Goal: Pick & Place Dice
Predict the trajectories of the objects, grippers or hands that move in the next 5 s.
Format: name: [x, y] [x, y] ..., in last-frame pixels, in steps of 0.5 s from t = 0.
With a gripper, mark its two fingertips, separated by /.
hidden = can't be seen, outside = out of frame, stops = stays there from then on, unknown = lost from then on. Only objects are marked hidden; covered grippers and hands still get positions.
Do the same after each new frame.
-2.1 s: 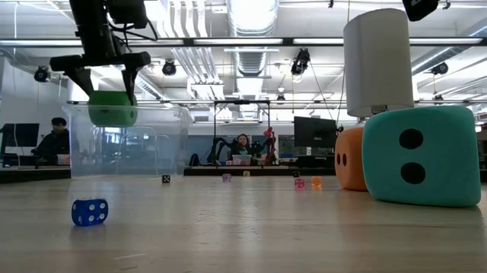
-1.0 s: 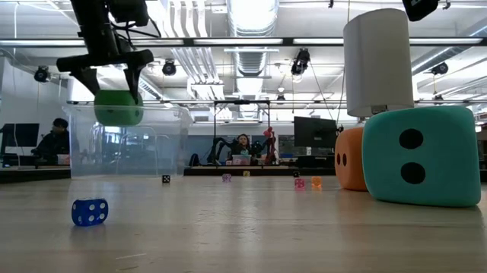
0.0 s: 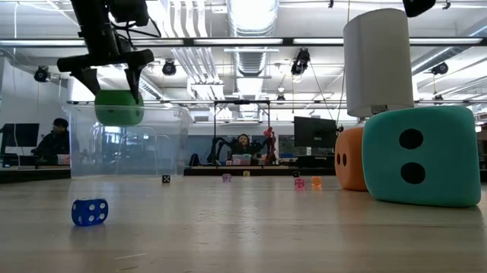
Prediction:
robot's left gripper: [104, 101]/[137, 98] [104, 101]/[137, 98] [104, 101]/[137, 98] [104, 101]/[137, 98] [105, 100]/[138, 97] [112, 99]/[143, 95] [113, 99]/[144, 94] [114, 100]/[145, 95] [100, 100]/[134, 98] [102, 100]/[134, 97] [98, 101]/[133, 97]

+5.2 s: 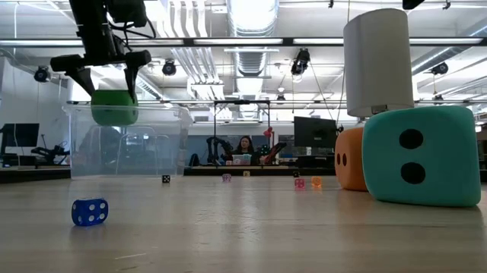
large green foam die: [115, 108] [115, 108] [115, 108] [114, 108] [112, 109] [111, 108] [111, 107] [114, 118] [119, 139] [127, 149] [135, 153]
robot's left gripper: [98, 100]/[133, 97] [99, 101]/[133, 98] [98, 101]/[133, 98] [99, 101]/[130, 98] [96, 102]/[131, 99] [92, 105]/[130, 101] [93, 102]/[131, 94] [89, 94]/[126, 88] [90, 86]/[125, 85] [97, 85]/[131, 83] [110, 84]/[138, 76]

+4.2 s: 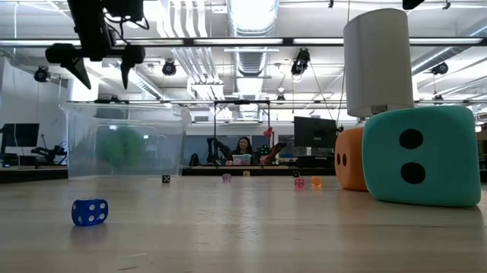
large green foam die: [122, 147] [130, 151] [138, 155] [146, 159] stops
robot's left gripper: [92, 89]/[127, 88] [101, 86]/[134, 83] [122, 70]/[145, 58] [111, 35]/[114, 3] outside outside outside outside outside outside outside

